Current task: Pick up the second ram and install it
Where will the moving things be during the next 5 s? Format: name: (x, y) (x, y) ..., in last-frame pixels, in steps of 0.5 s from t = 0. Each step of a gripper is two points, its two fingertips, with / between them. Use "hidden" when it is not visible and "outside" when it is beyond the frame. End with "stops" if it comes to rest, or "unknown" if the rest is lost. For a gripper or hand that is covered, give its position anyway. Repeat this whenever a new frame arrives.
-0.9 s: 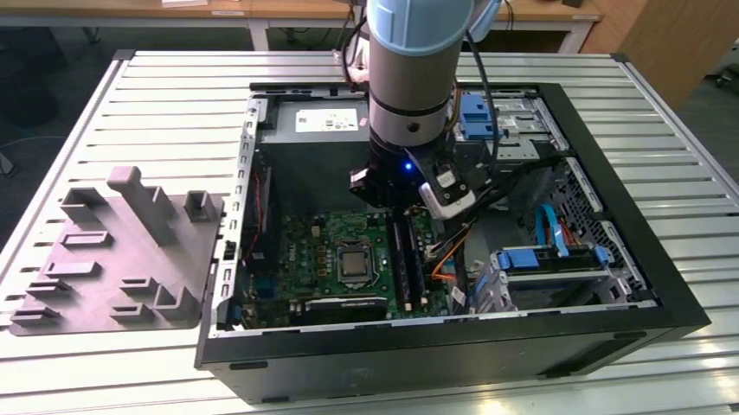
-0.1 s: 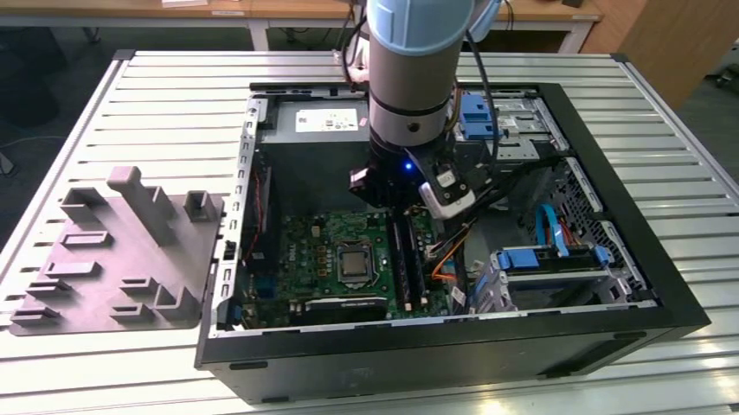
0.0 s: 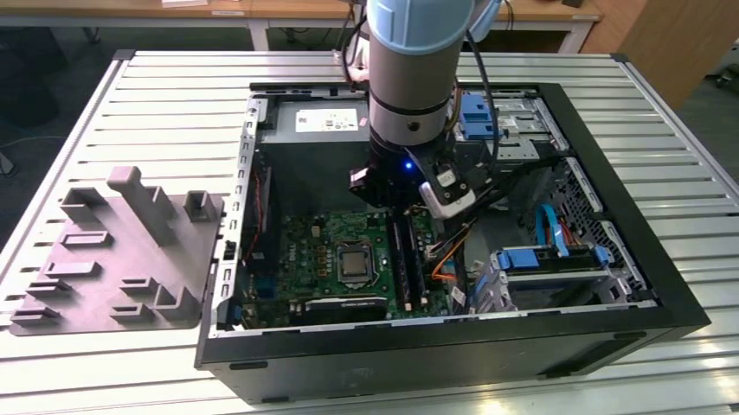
gripper: (400, 221)/(400, 221) (401, 216)/(401, 216) (401, 215)/(401, 215) (401, 218)/(401, 218) (402, 225)/(402, 225) (404, 233)/(404, 233) (405, 241)/(405, 241) (407, 250)/(407, 250) (408, 257)/(408, 257) (409, 264)/(409, 264) (410, 269)/(410, 269)

